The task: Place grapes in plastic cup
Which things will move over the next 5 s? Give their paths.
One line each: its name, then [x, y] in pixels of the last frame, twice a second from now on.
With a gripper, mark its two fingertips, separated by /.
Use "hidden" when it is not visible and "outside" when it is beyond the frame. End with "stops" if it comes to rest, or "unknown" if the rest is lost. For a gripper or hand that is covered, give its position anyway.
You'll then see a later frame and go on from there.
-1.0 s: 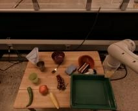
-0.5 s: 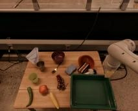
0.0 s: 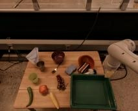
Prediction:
robot's right gripper: [105, 79]/[102, 66] [105, 79]/[102, 66] [105, 79]/[102, 66] [105, 78]/[101, 65] [92, 74]/[87, 63] [76, 74]/[70, 64] [67, 76]/[60, 67] [65, 78]/[56, 72] [66, 80]/[57, 75] [66, 82]/[56, 77] [64, 82]/[54, 78]

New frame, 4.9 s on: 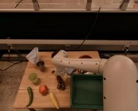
bunch of dark red grapes: [61, 83] [61, 83] [61, 83] [60, 82] [57, 76] [56, 74] [56, 74] [48, 72] [39, 71] [34, 71] [32, 73]
robot's right gripper: [65, 82]/[54, 78] [64, 83]/[54, 79] [62, 82]/[57, 81] [59, 78]/[58, 78] [56, 74]/[55, 73] [55, 72]/[54, 72] [55, 72]/[54, 71] [47, 69]/[46, 69] [37, 68]/[36, 68] [31, 70]/[30, 70] [33, 72]/[24, 71]

